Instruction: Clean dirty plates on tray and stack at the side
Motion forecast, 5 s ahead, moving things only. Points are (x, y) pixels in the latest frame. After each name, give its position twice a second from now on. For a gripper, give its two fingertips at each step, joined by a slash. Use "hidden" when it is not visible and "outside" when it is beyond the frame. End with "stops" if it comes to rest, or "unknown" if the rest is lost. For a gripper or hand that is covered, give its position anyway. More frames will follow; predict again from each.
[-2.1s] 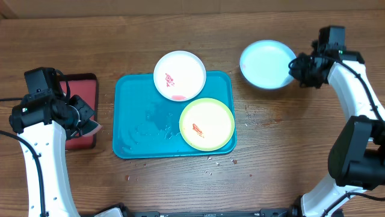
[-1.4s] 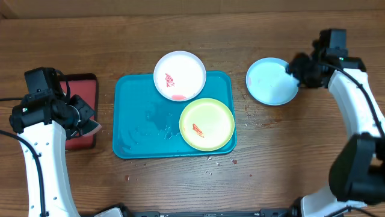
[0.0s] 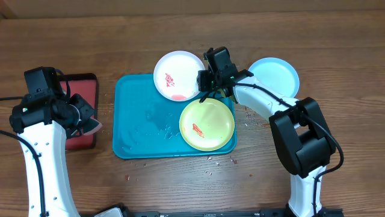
white plate: (179, 76) (175, 77) (161, 105) (158, 110) (158, 110) (158, 110) (158, 110) (158, 110) (158, 110) (156, 110) (153, 109)
green and pink sponge: (88, 125) (88, 125) (88, 125) (88, 125) (90, 125) (90, 125) (90, 125) (90, 125) (90, 125) (98, 121) (114, 112)
robot's left gripper: (84, 118)/(84, 118) (84, 118)/(84, 118) (84, 118)/(84, 118) (84, 118)/(84, 118) (85, 118)/(85, 118) (85, 118)/(85, 118) (85, 118)/(85, 118) (85, 118)/(86, 118) (86, 118)/(87, 117) (87, 117)/(87, 117) (111, 110)/(111, 110)
robot's right gripper: (199, 80)/(210, 80) (195, 84)/(199, 84) (184, 108)/(186, 108) (167, 90)/(177, 85) (168, 93)/(178, 86) (169, 94)/(180, 87) (171, 100)/(181, 95) (161, 89)/(179, 79) (167, 95)/(176, 86) (172, 92)/(172, 92) (179, 103)/(179, 103)

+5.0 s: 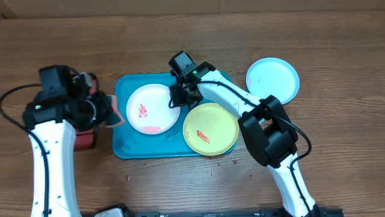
white plate: (153, 109) (152, 106) (152, 106) (152, 106) (152, 106) (153, 106) (155, 106) (164, 98) (168, 92) (172, 87) (213, 62)
green and pink sponge: (114, 112) (136, 105) (145, 106) (140, 106) (148, 103) (145, 102) (125, 103) (88, 123) (79, 129) stops
robot's left gripper: (111, 110)/(111, 110) (138, 99)/(138, 98) (149, 101)/(150, 101) (131, 111)/(131, 111) (154, 93)/(155, 93) (137, 109)/(137, 109) (117, 105)/(117, 105) (81, 121)/(81, 121) (72, 126)/(72, 126) stops
robot's right gripper: (179, 103)/(179, 103) (178, 107)/(178, 107) (180, 106)/(180, 106) (180, 106)/(180, 106) (180, 105)/(180, 105) (180, 105)/(180, 105) (180, 105)/(180, 105) (188, 81)/(188, 81) (178, 76)/(178, 76) (184, 71)/(184, 71) (239, 62)/(239, 61)

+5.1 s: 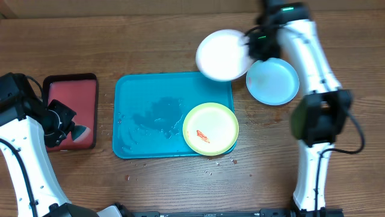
white plate: (224, 55) (284, 56) (286, 68) (276, 78) (273, 80) stops
yellow-green plate: (211, 129) (211, 129) (211, 129) (211, 129) (211, 129) (211, 129) (211, 129) (210, 130) (207, 130) (202, 130) (183, 115)
green and pink sponge: (77, 131) (77, 130) (77, 130) (78, 129) (78, 129) (78, 129) (78, 129) (79, 128) (81, 127) (81, 127) (94, 119)
robot's left gripper: (72, 127)/(72, 126) (72, 126)/(73, 126) (72, 126)/(73, 125) (73, 125)/(73, 125) (73, 125)/(73, 125) (72, 124)/(73, 124) (73, 124)/(73, 124) (74, 123)/(74, 123) (76, 122)/(76, 122) (76, 122)/(76, 122) (87, 113)/(87, 113)
robot's right gripper: (254, 58)/(254, 58) (310, 68)/(310, 68) (312, 79)/(312, 79) (295, 82)/(299, 85) (294, 81)/(305, 86) (248, 81)/(264, 80) (211, 109)/(224, 99) (213, 115)/(222, 106) (218, 116)/(223, 110) (219, 114)/(221, 113) (206, 105)/(206, 105)

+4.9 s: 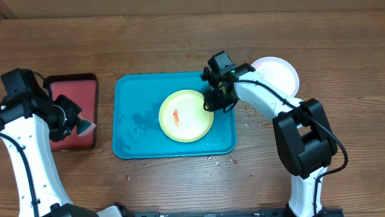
yellow-green plate: (186, 116) (179, 113) (179, 113) (179, 112) (178, 111) (177, 112) (175, 113) (172, 114) (188, 91) (198, 86) (275, 61)
green and pink sponge: (82, 125) (125, 111) (161, 110) (171, 111) (174, 111) (173, 110) (139, 114) (95, 120) (85, 126) stops
robot's left gripper: (78, 120)/(78, 120) (131, 104)/(131, 104) (158, 110)/(158, 110) (186, 110)/(186, 110) (154, 107)/(154, 107) (182, 107)/(182, 107) (127, 92)/(127, 92) (88, 115)/(89, 115) (79, 121)/(79, 121) stops
robot's right gripper: (210, 106)/(210, 106) (190, 108)/(213, 105) (205, 111)/(214, 112) (206, 114)/(206, 114) (204, 114)/(205, 114) (205, 114)/(205, 114) (205, 115)/(205, 115) (199, 105)/(199, 105) (200, 81)/(200, 81) (213, 80)/(213, 80) (304, 73)/(304, 73)

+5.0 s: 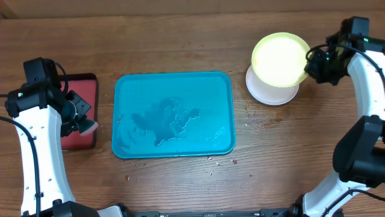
yellow-green plate: (281, 60) (274, 77) (273, 80) stops
green and pink sponge: (85, 125) (84, 123) (81, 123) (78, 124) (76, 122) hidden (76, 122) stops
robot's left gripper: (80, 120)/(80, 119) (79, 118)/(79, 118) (73, 115)/(73, 114) (68, 125)/(78, 112) (61, 111)/(74, 96) (72, 144)/(95, 127) (73, 156)/(104, 137) stops
robot's right gripper: (306, 74)/(306, 74) (286, 83)/(301, 92) (263, 87)/(284, 93) (214, 109)/(243, 104) (223, 117)/(254, 111) (262, 144)/(295, 137) (264, 142)/(299, 137) (266, 145)/(300, 140) (273, 129)/(303, 130) (273, 125)/(301, 120) (275, 123)/(303, 120)

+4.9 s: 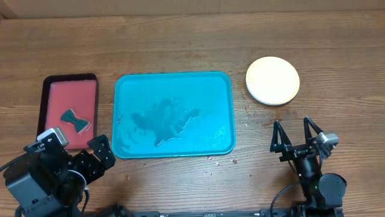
robot's left gripper: (74, 157)/(105, 137) (74, 157)/(105, 137) (74, 157)/(105, 137) (84, 157)/(116, 142) (112, 138)/(146, 144) (114, 121)/(148, 129) (109, 127)/(140, 128) (103, 129)/(135, 127) stops

